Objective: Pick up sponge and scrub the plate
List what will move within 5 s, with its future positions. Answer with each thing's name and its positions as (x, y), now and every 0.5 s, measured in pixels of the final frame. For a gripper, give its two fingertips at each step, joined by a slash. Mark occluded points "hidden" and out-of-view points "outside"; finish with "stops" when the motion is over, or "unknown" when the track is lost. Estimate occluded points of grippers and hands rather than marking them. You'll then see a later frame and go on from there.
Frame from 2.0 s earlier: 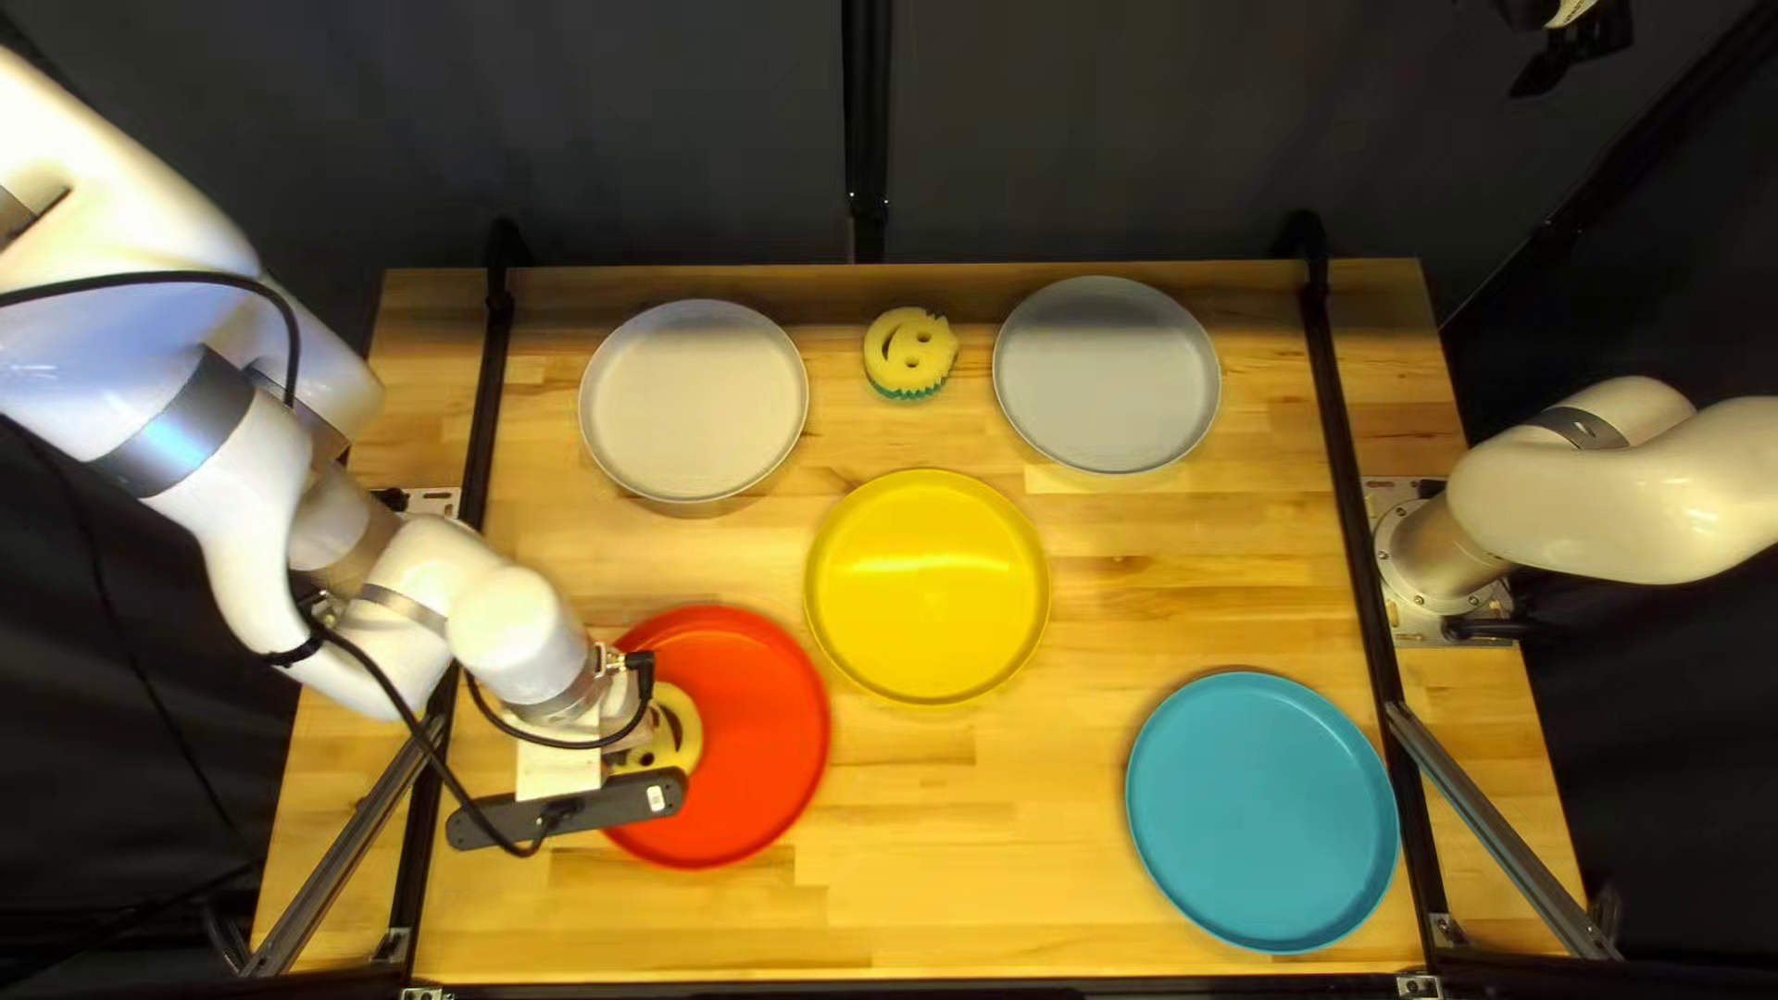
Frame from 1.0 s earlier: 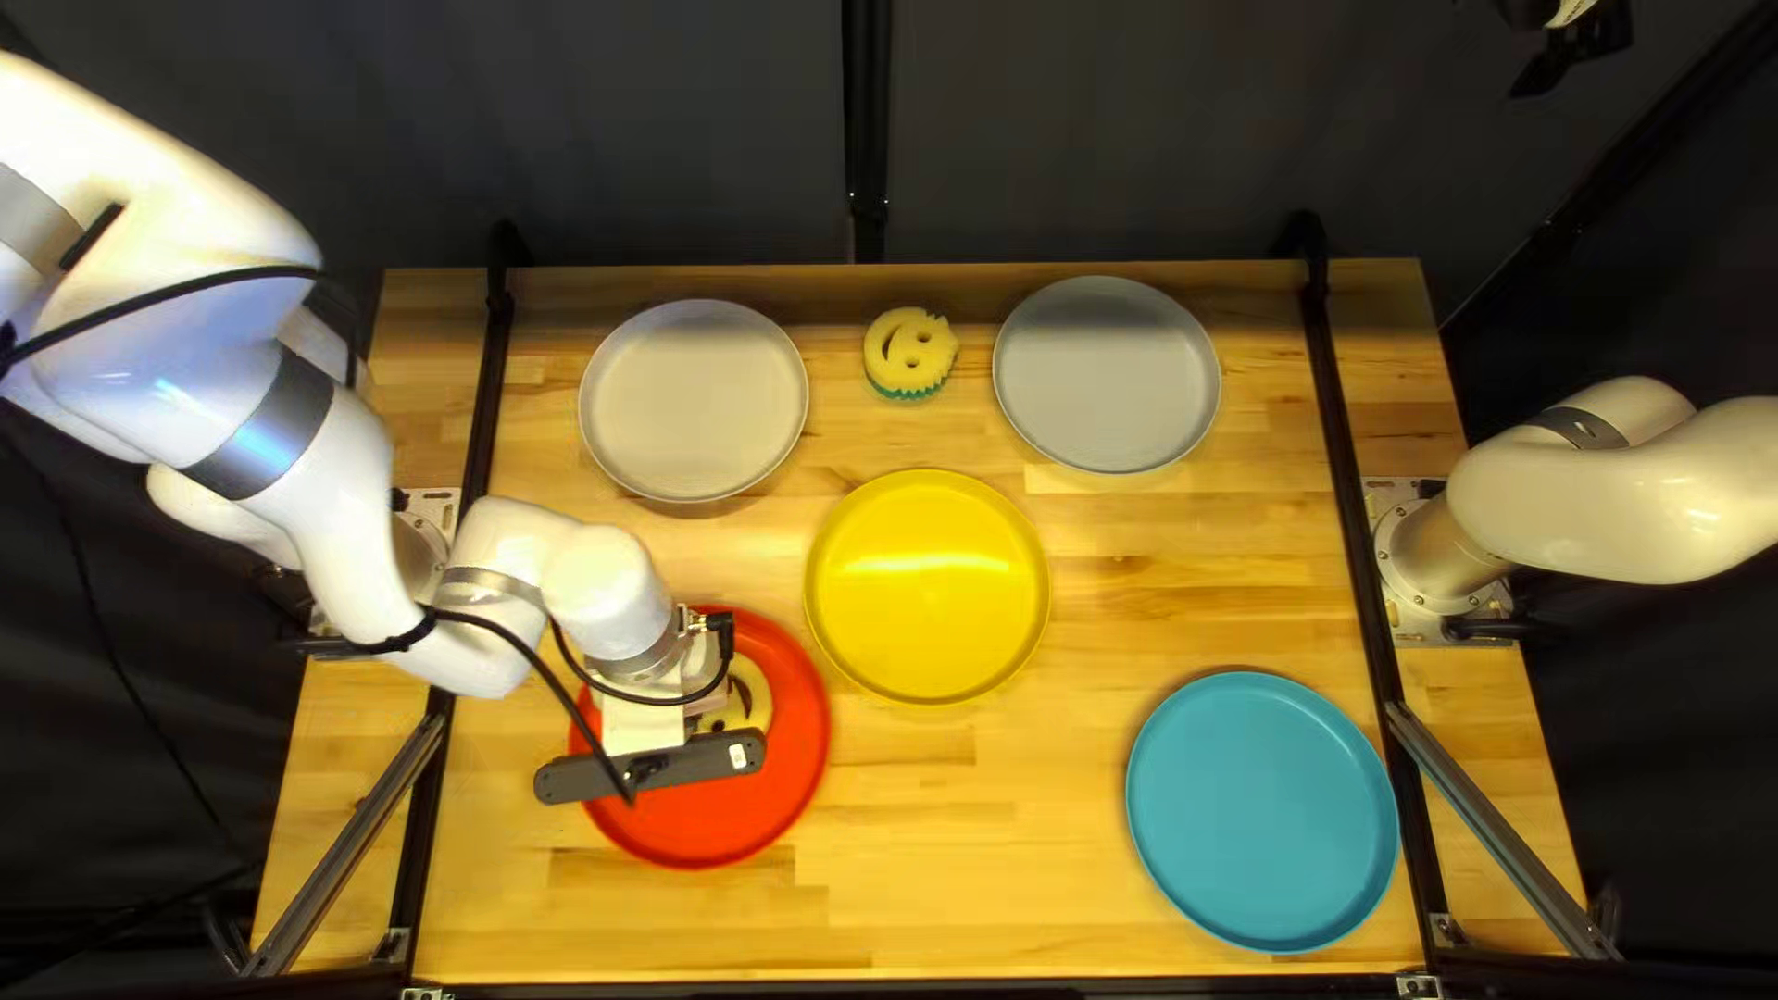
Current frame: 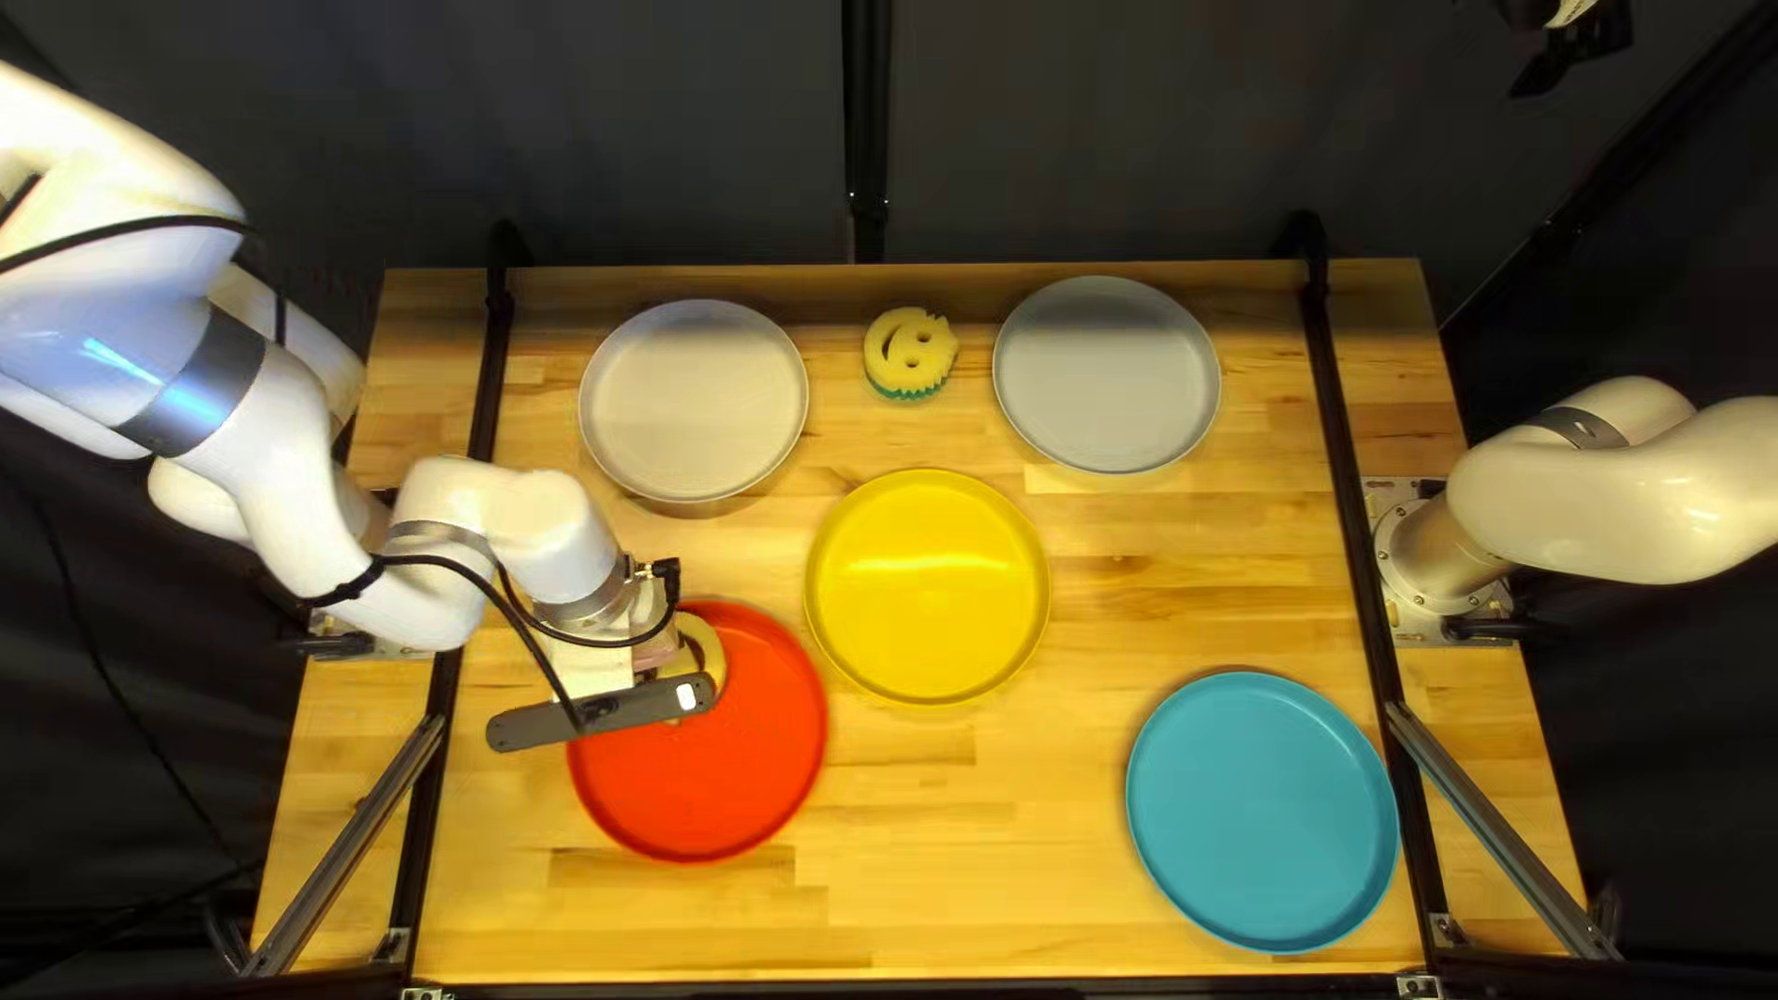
yellow smiley sponge: (681, 658) (657, 665) (713, 691) (720, 717) (677, 731) (663, 710) (691, 650) (719, 590) (729, 514) (724, 487) (716, 479)
robot's left gripper: (643, 676)/(643, 676) (614, 684)/(614, 684) (676, 709)/(676, 709) (696, 730)/(696, 730) (636, 749)/(636, 749) (618, 749)/(618, 749) (676, 688)/(676, 688) (684, 602)/(684, 602) (697, 508)/(697, 508) (689, 484)/(689, 484) (681, 519)/(681, 519)

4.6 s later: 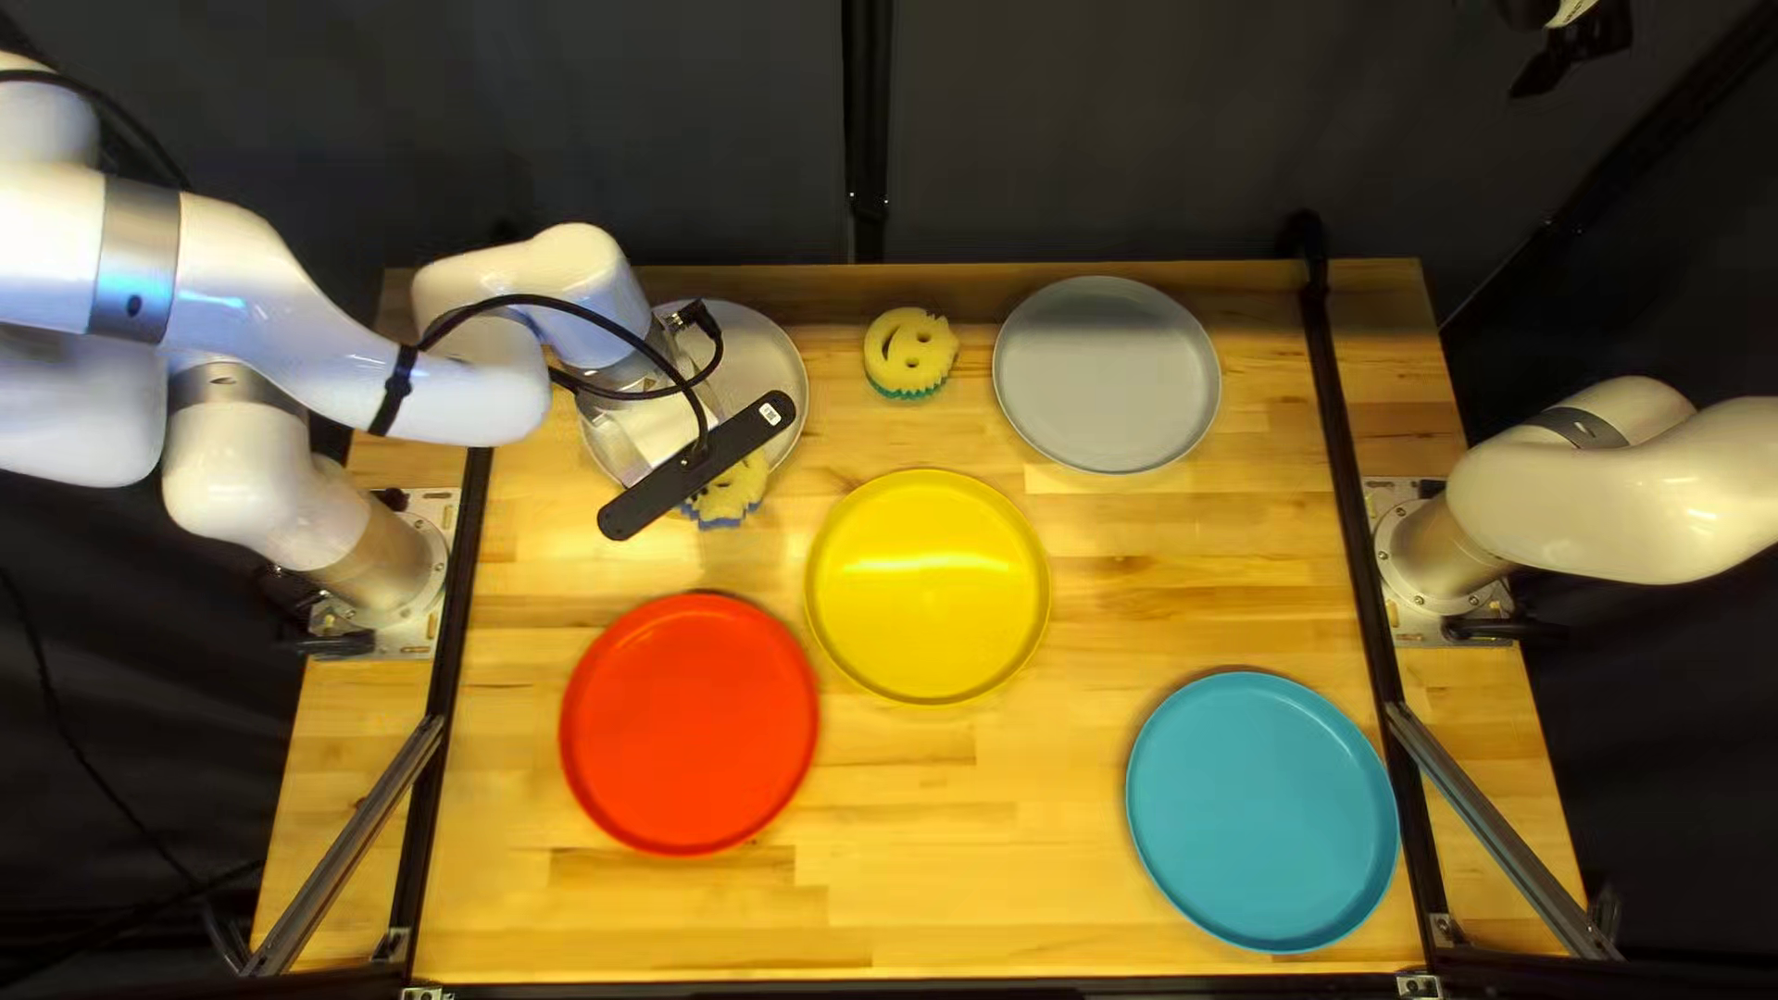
yellow smiley sponge: (722, 486) (715, 477) (707, 469) (709, 451) (725, 423) (742, 403) (731, 422) (687, 456) (706, 411) (711, 383) (681, 411)
robot's left gripper: (689, 484)/(689, 484) (685, 512)/(685, 512) (691, 465)/(691, 465) (669, 467)/(669, 467) (694, 428)/(694, 428) (723, 396)/(723, 396) (714, 421)/(714, 421) (660, 459)/(660, 459) (673, 423)/(673, 423) (694, 375)/(694, 375) (657, 413)/(657, 413)

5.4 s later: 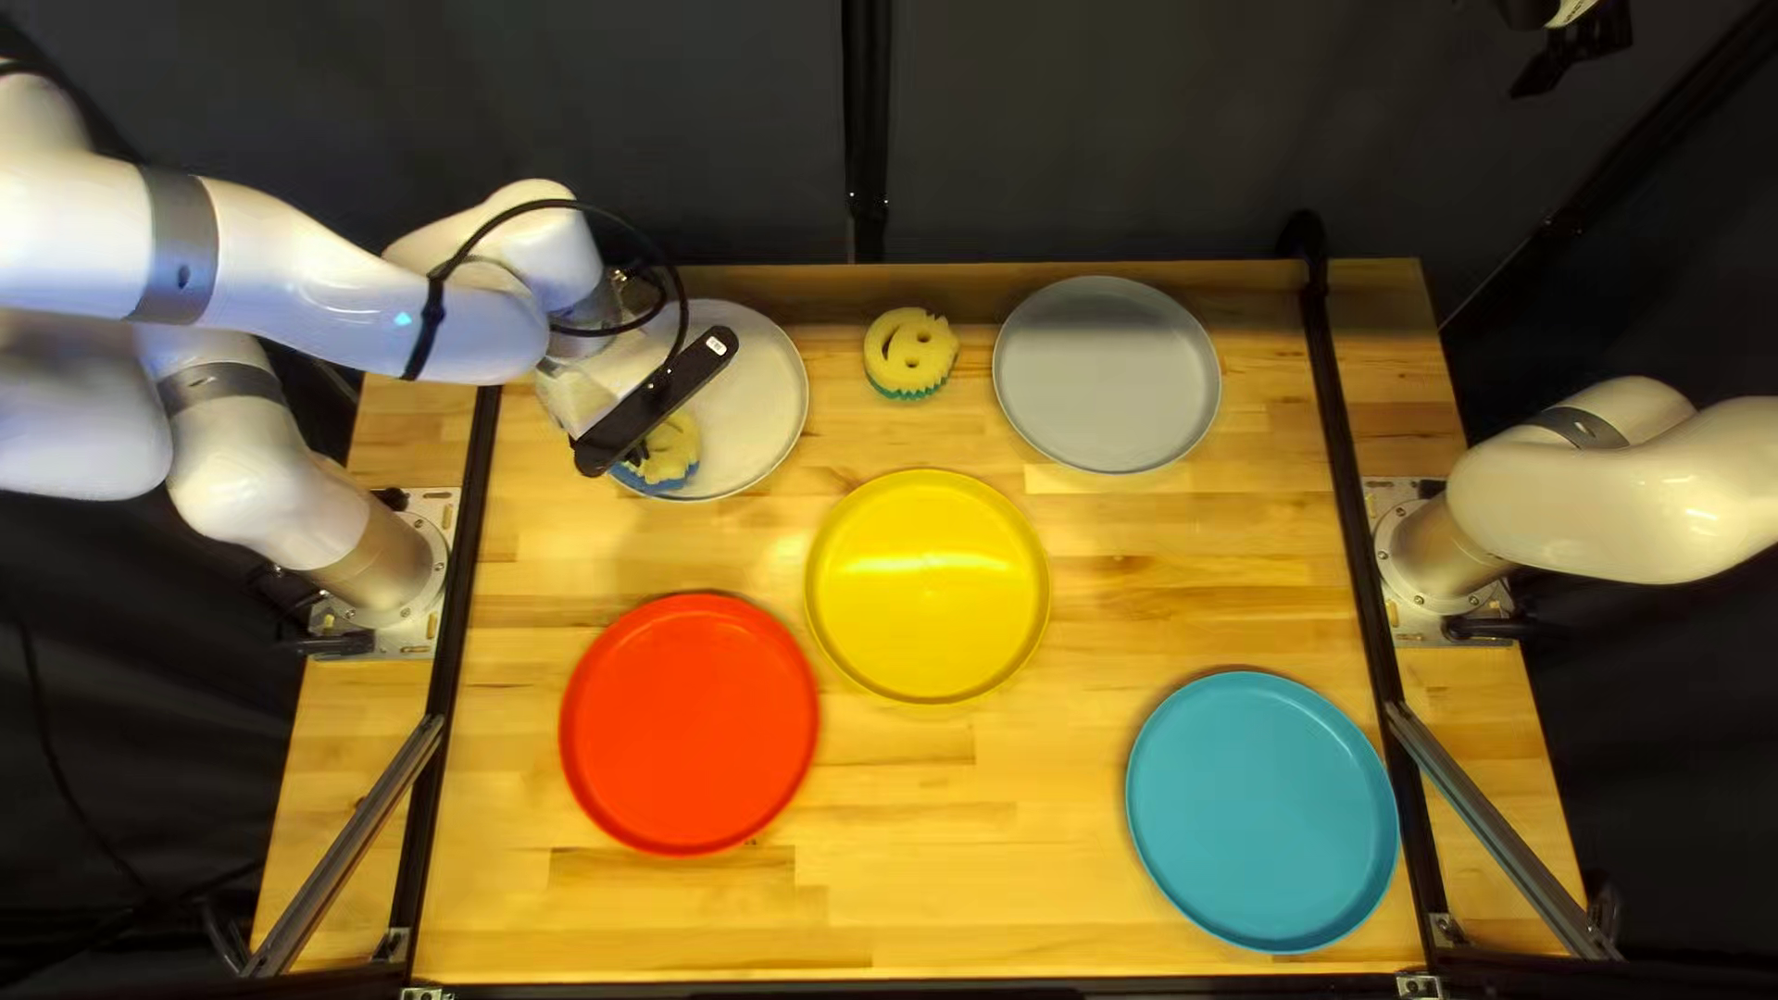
yellow smiley sponge: (656, 453) (646, 433) (647, 397) (679, 374) (710, 407) (753, 443) (798, 478) (846, 521) (885, 538) (924, 534) (940, 537)
robot's left gripper: (633, 452)/(633, 452) (623, 448)/(623, 448) (619, 407)/(619, 407) (658, 374)/(658, 374) (692, 405)/(692, 405) (685, 433)/(685, 433) (745, 462)/(745, 462) (816, 512)/(816, 512) (848, 535)/(848, 535) (893, 526)/(893, 526) (925, 524)/(925, 524)

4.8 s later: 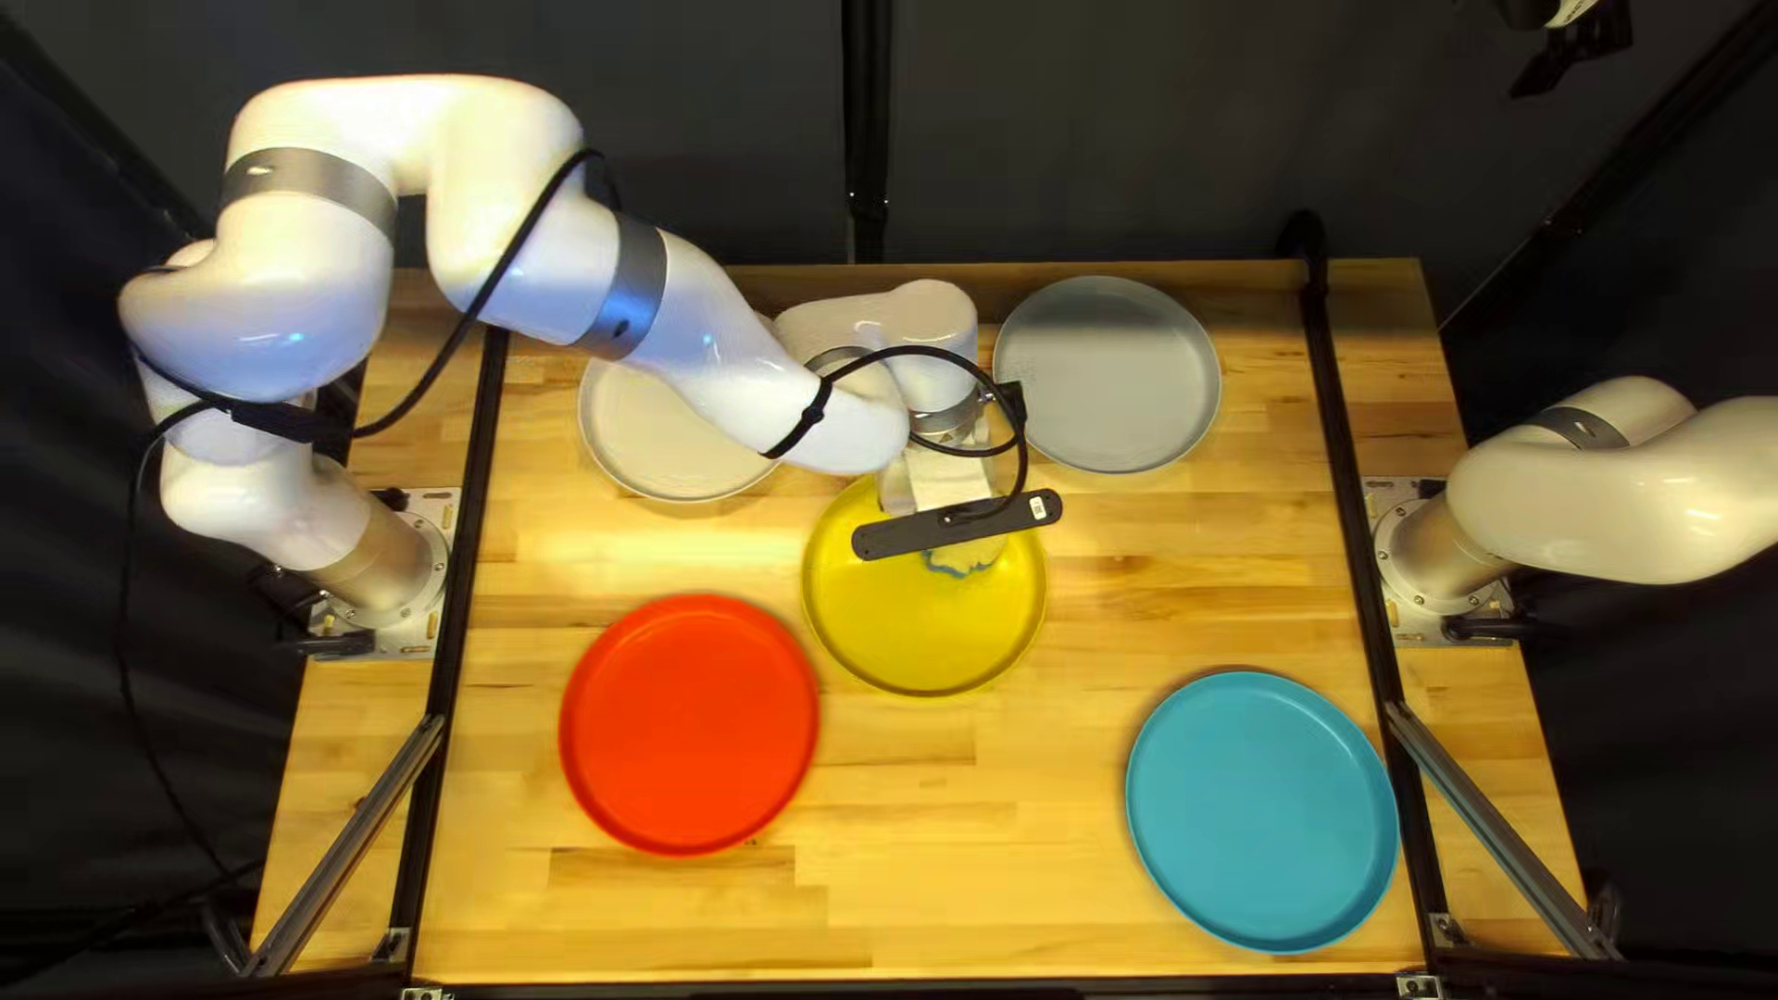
yellow smiley sponge: (959, 536) (903, 539) (912, 543) (921, 546) (914, 554) (904, 563) (880, 573) (915, 582) (956, 593) (923, 599) (891, 606)
robot's left gripper: (929, 524)/(929, 524) (871, 530)/(871, 530) (820, 543)/(820, 543) (872, 539)/(872, 539) (949, 542)/(949, 542) (907, 550)/(907, 550) (841, 566)/(841, 566) (881, 573)/(881, 573) (942, 581)/(942, 581) (916, 581)/(916, 581) (858, 597)/(858, 597)

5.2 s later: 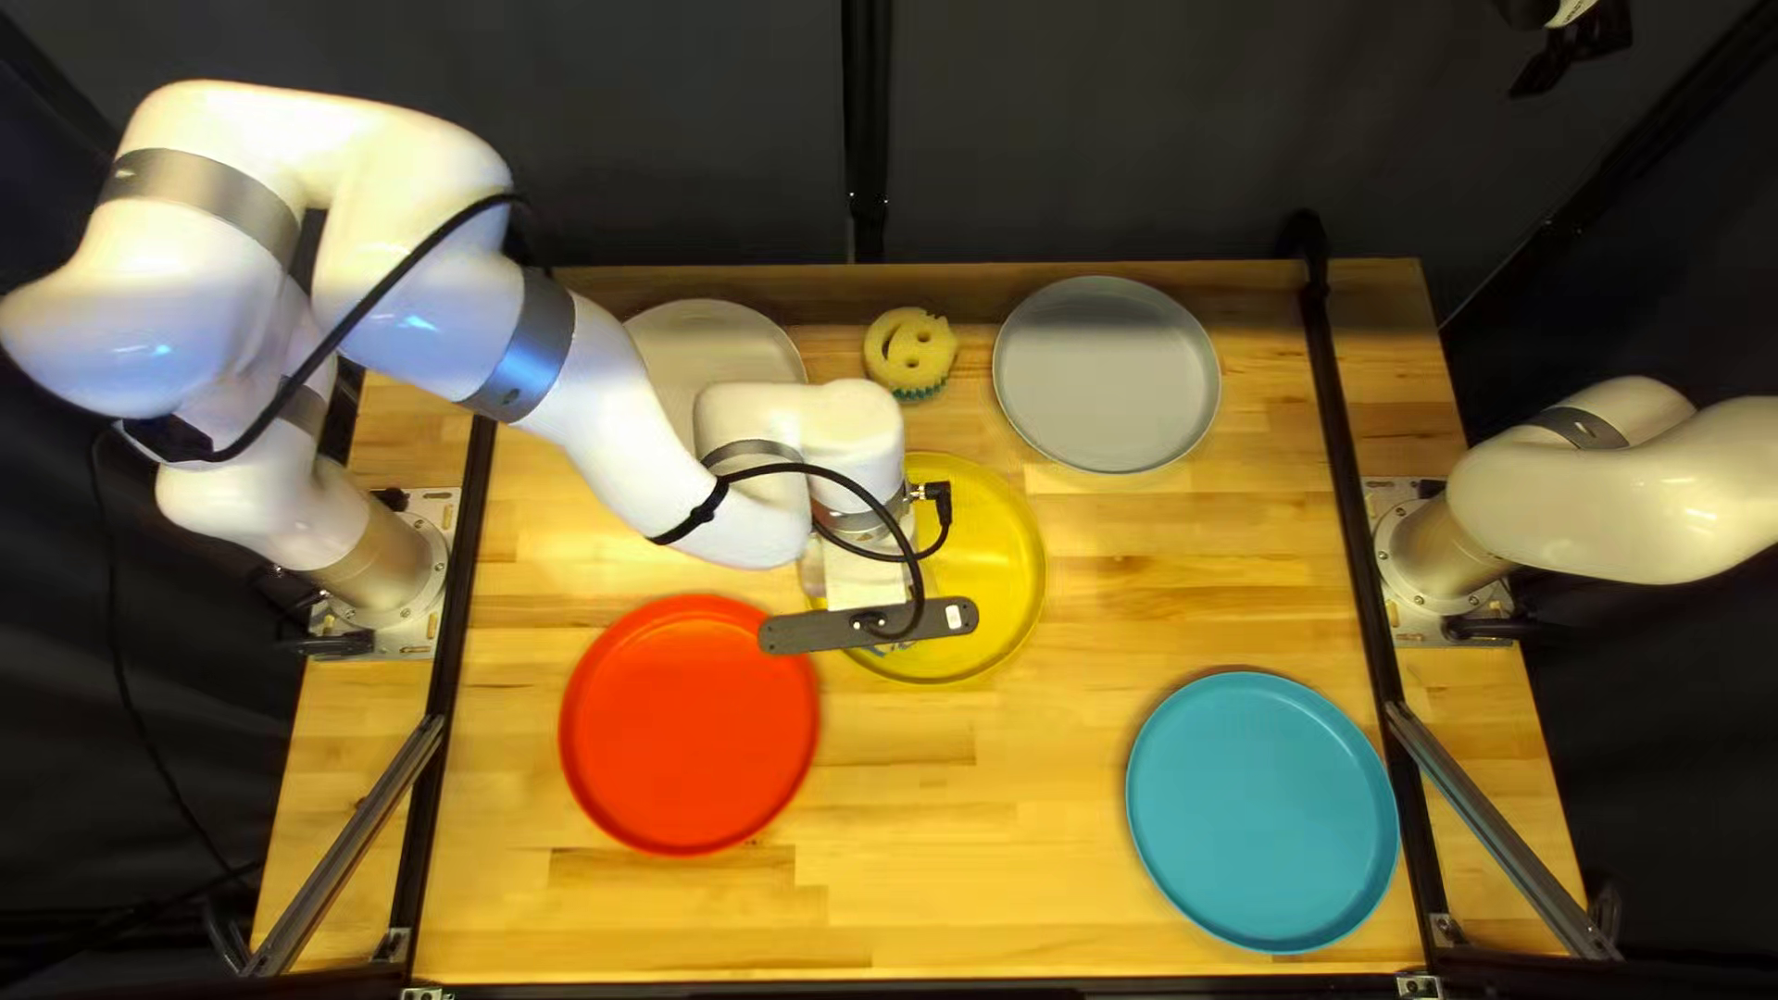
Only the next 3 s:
yellow smiley sponge: (878, 608) (927, 611) (939, 674) (955, 791) (947, 838) stops
robot's left gripper: (854, 600)/(854, 600) (898, 598)/(898, 598) (903, 646)/(903, 646) (917, 795)/(917, 795) (958, 828)/(859, 813) (967, 754)/(866, 748) (928, 557)/(828, 570)

